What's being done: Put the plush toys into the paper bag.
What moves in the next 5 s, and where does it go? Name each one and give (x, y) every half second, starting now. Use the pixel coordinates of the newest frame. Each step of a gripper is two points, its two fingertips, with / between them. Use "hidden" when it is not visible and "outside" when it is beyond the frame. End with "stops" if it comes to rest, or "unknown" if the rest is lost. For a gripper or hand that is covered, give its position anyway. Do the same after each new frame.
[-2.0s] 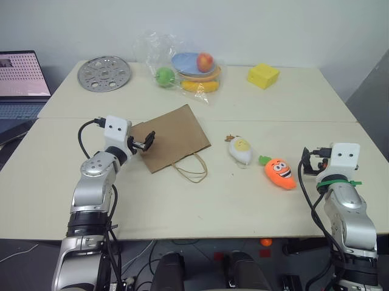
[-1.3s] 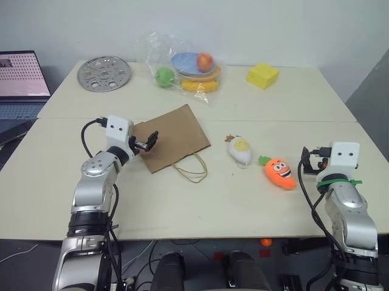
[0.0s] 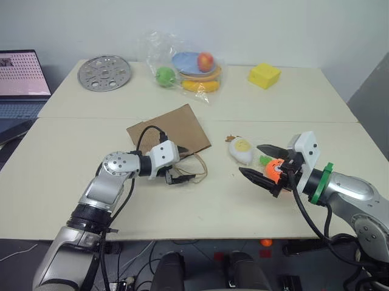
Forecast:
brown paper bag: (170, 138) (170, 138) (172, 135) (174, 134) (173, 139) (167, 124) (167, 130) (170, 127) stops
orange carrot plush toy: (279, 173) (279, 173) (279, 173) (279, 173) (279, 173) (279, 173) (279, 173) (279, 173) (279, 173) (277, 172) (269, 163)
left gripper: (196, 176)/(189, 150) (195, 165)/(193, 156) (194, 134)/(193, 129) (194, 112)/(193, 110) (182, 96)/(180, 94) (160, 45)/(158, 42) (166, 76)/(164, 73) (179, 86)/(177, 83) (184, 93)/(182, 90) stops
right gripper: (238, 168)/(257, 147) (241, 164)/(261, 144) (221, 144)/(233, 133) (197, 132)/(200, 129) (183, 155)/(187, 151) (181, 157)/(185, 153) (188, 154)/(191, 150) (202, 134)/(220, 122) (263, 169)/(286, 153) (275, 187)/(291, 178) (276, 174)/(281, 169)

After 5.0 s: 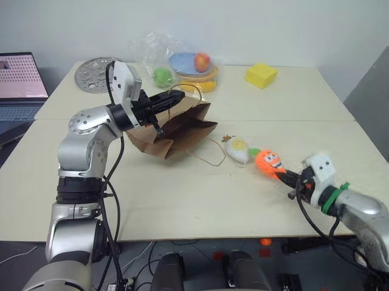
brown paper bag: (172, 126) (172, 126) (173, 127) (175, 131) (175, 131) (175, 132) (175, 132) (175, 130) (175, 130) (175, 131) (176, 133)
orange carrot plush toy: (269, 163) (217, 131) (188, 132) (177, 140) (178, 142) (179, 143) (179, 143) (180, 142) stops
white and yellow egg plush toy: (238, 150) (238, 150) hidden hidden hidden (233, 146) (212, 136) (190, 129) (186, 127) (190, 129) (193, 130)
left gripper: (185, 95)/(184, 92) (190, 97)/(188, 94) (194, 99)/(192, 97) (196, 100)/(194, 98) (196, 101)/(194, 98) (196, 101)/(194, 98) (195, 101)/(193, 98) (196, 102)/(194, 99) (198, 103)/(196, 100) stops
right gripper: (276, 174)/(281, 169) (224, 142)/(228, 136) (190, 139)/(195, 128) (187, 143)/(198, 127) (218, 150)/(230, 140) (234, 153)/(241, 147) (217, 142)/(223, 137) (192, 131)/(198, 126) (187, 137)/(196, 124) (191, 152)/(203, 136) (192, 172)/(207, 152)

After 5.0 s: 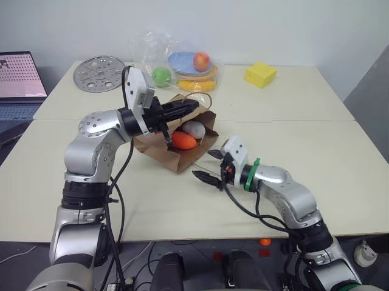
brown paper bag: (176, 133) (177, 133) (181, 124) (213, 126) (208, 140) (207, 140) (210, 140) (208, 140) (208, 138) (217, 135) (227, 142)
orange carrot plush toy: (181, 140) (183, 140) (193, 128) hidden hidden hidden hidden hidden hidden hidden hidden
white and yellow egg plush toy: (193, 130) (194, 129) (199, 115) hidden hidden hidden hidden hidden hidden hidden hidden
left gripper: (199, 104)/(198, 101) (200, 104)/(198, 101) (204, 92)/(202, 89) (222, 61)/(219, 59) (199, 92)/(194, 86) (173, 121)/(153, 99) (188, 150)/(170, 130) (199, 153)/(177, 137) (201, 146)/(187, 137) (203, 138)/(196, 133) (209, 143)/(206, 140)
right gripper: (192, 172)/(207, 152) (206, 177)/(213, 167) (226, 135)/(229, 133) (237, 89)/(238, 80) (211, 113)/(217, 100) (215, 130)/(235, 99) (233, 138)/(249, 112) (219, 145)/(235, 116) (220, 142)/(237, 114) (230, 142)/(246, 113) (243, 145)/(258, 113)

